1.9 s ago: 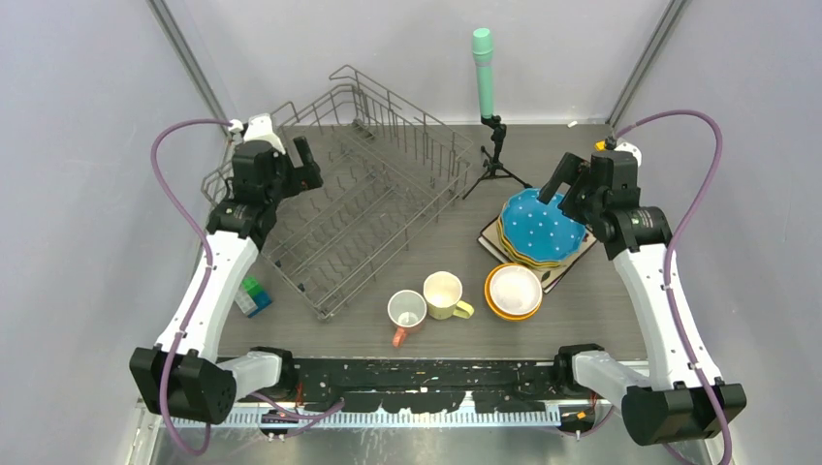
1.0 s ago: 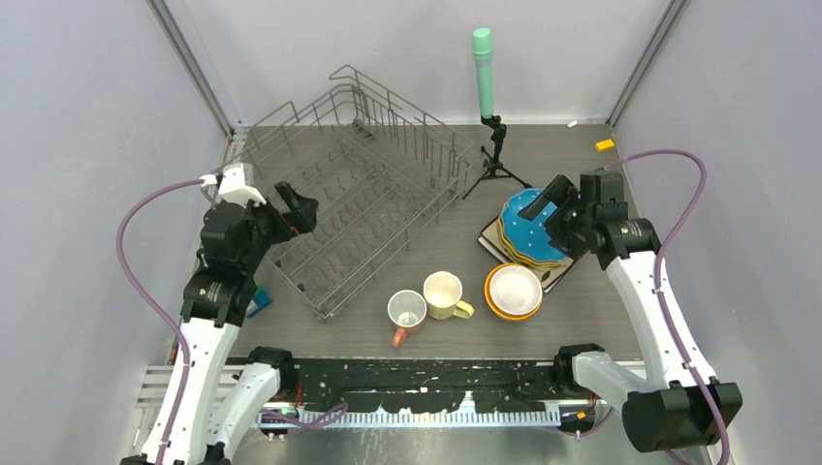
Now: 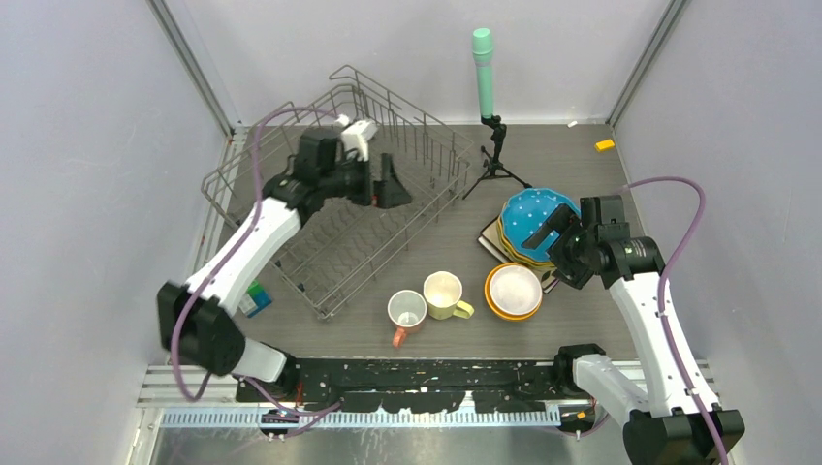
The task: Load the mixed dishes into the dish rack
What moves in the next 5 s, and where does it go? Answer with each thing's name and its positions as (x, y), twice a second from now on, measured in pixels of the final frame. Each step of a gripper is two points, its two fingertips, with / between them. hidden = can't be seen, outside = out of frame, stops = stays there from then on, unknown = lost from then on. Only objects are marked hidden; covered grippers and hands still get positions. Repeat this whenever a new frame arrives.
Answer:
robot's left gripper: (384, 194)/(411, 198) (431, 187)/(455, 194) (457, 200)/(477, 212) (459, 209)/(477, 222) (464, 214)/(482, 227) (451, 199)/(474, 215) (399, 199)/(429, 215) (363, 194)/(399, 205) stops
robot's right gripper: (525, 245)/(554, 272) (528, 243)/(560, 268) (528, 244)/(560, 268) (528, 244)/(560, 268) (529, 240)/(561, 265) (549, 239)/(579, 268) (571, 242)/(595, 263) (572, 241)/(589, 254) (576, 242)/(589, 254) (573, 246)/(584, 255) (574, 247)/(581, 254)

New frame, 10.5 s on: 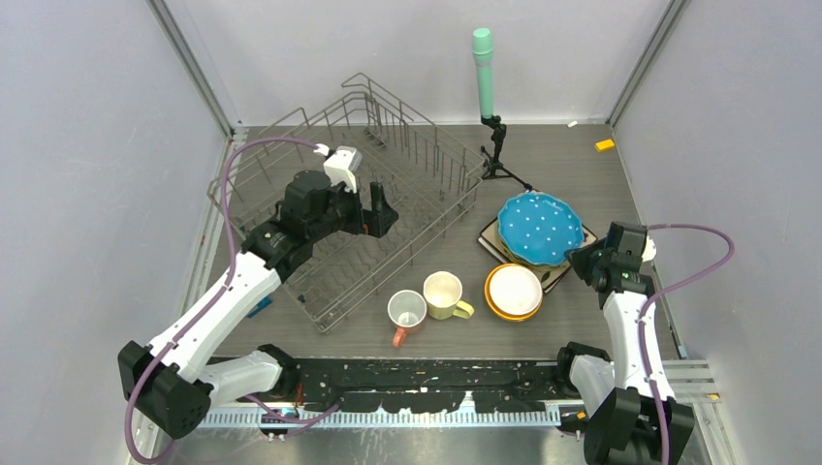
blue polka-dot plate: (541, 229) (538, 225) (543, 208) (518, 197) (505, 196) (494, 201) (474, 214) (470, 216) (469, 216) (468, 217) (460, 219)
robot's left gripper: (362, 206)/(396, 214) (356, 204)/(392, 209) (360, 205)/(395, 209) (397, 202)/(423, 204) (431, 199)/(447, 197) (449, 197)/(463, 199) (443, 203)/(455, 203) (436, 206)/(450, 205) (440, 211)/(451, 210) (441, 210)/(446, 209) (433, 211)/(439, 211)
robot's right gripper: (569, 254)/(570, 256) (568, 252)/(569, 253) (573, 236)/(574, 238) (554, 217)/(554, 218) (543, 209)/(543, 210) (532, 211)/(533, 212) (512, 216)/(513, 217) (509, 218)/(510, 219) (509, 218)/(510, 218) (509, 217)/(510, 217) (503, 212)/(510, 217)

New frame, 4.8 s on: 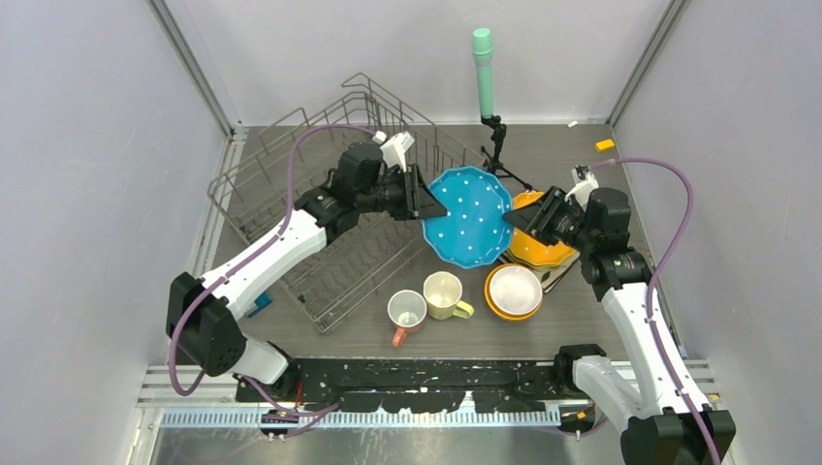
blue polka-dot plate: (467, 217) (451, 218) (425, 210) (367, 192) (310, 180) hidden hidden (253, 186) (263, 198) (268, 201) (261, 196)
robot's left gripper: (439, 211)/(445, 211) (420, 215)/(426, 214) (398, 205)/(406, 204) (320, 186)/(329, 184) (269, 184)/(278, 180) (246, 197)/(255, 193) (240, 195)/(248, 190) (247, 198)/(255, 194) (259, 210)/(266, 206) (256, 200)/(264, 196) (245, 195)/(253, 192)
robot's right gripper: (505, 215)/(511, 219) (502, 205)/(511, 211) (505, 202)/(516, 209) (513, 201)/(525, 209) (514, 203)/(527, 212) (519, 206)/(531, 215) (519, 207)/(532, 217) (518, 210)/(531, 219) (518, 211)/(531, 221) (516, 218)/(529, 228) (513, 221)/(527, 231)

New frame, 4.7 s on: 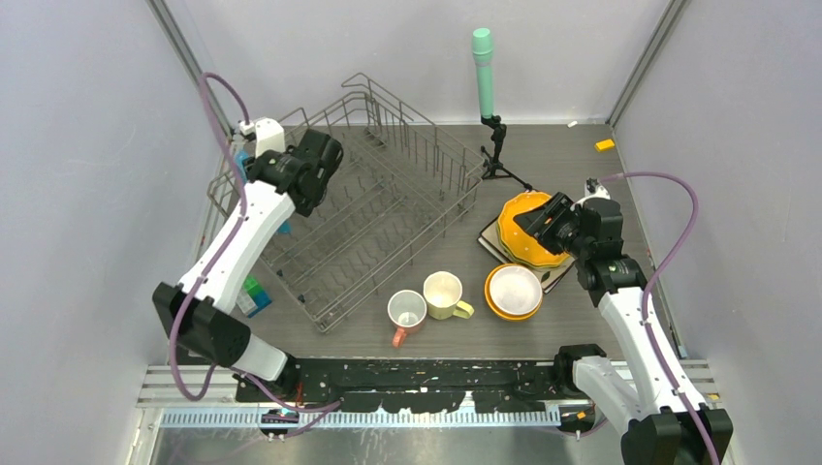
blue polka-dot plate: (263, 194) (259, 197) (266, 206) (268, 219) stops
robot's left gripper: (250, 195)/(258, 191) (247, 197)/(255, 194) (255, 204)/(263, 201) (257, 222)/(264, 217) (239, 235)/(262, 218) (238, 233)/(260, 217) (231, 227)/(256, 210) (292, 192)/(328, 185) (346, 194)/(373, 197) (345, 197)/(373, 204) (344, 198)/(372, 205)
robot's right gripper: (516, 218)/(529, 228) (513, 222)/(527, 231) (514, 222)/(527, 231) (517, 218)/(532, 228) (521, 223)/(536, 233) (523, 224)/(538, 233) (542, 230)/(558, 245) (570, 242)/(587, 259) (570, 248)/(585, 261) (571, 246)/(583, 256) (573, 249)/(579, 253)

